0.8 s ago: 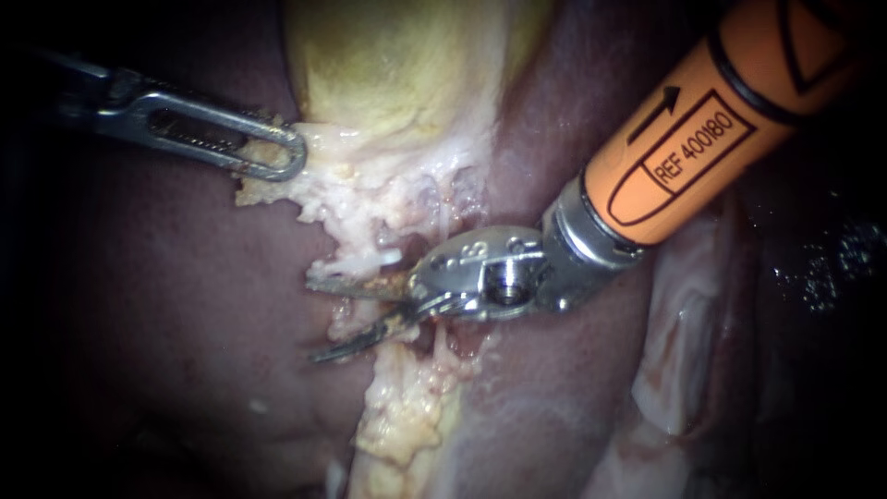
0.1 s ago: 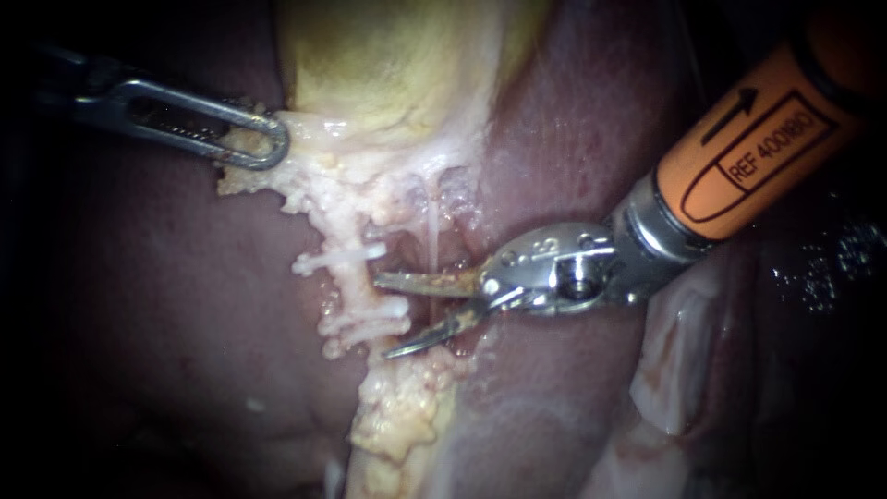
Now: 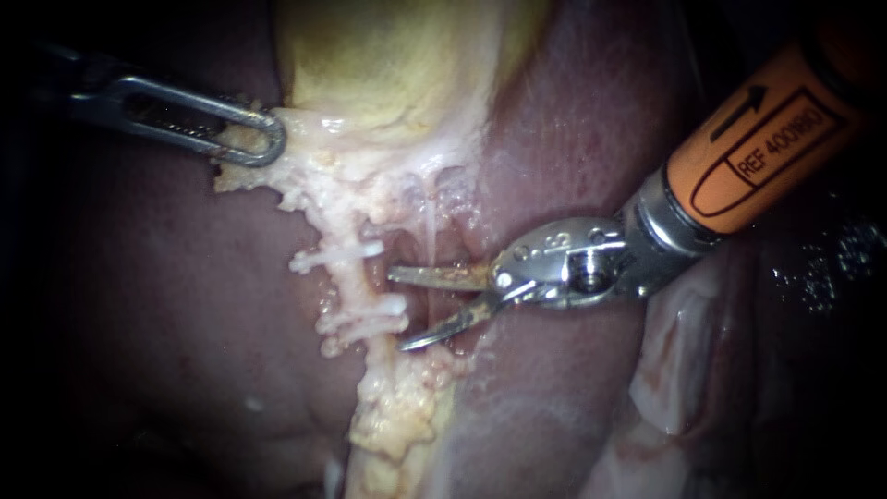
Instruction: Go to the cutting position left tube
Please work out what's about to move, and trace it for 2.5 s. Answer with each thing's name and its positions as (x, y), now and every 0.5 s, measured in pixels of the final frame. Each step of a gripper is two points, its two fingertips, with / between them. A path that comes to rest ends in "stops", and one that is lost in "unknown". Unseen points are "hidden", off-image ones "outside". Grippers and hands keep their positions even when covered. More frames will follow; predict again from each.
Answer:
right gripper: (388, 273)/(401, 348) (373, 266)/(377, 337) (354, 261)/(353, 329) (321, 264)/(323, 331) (287, 266)/(293, 333) (268, 268)/(274, 334)

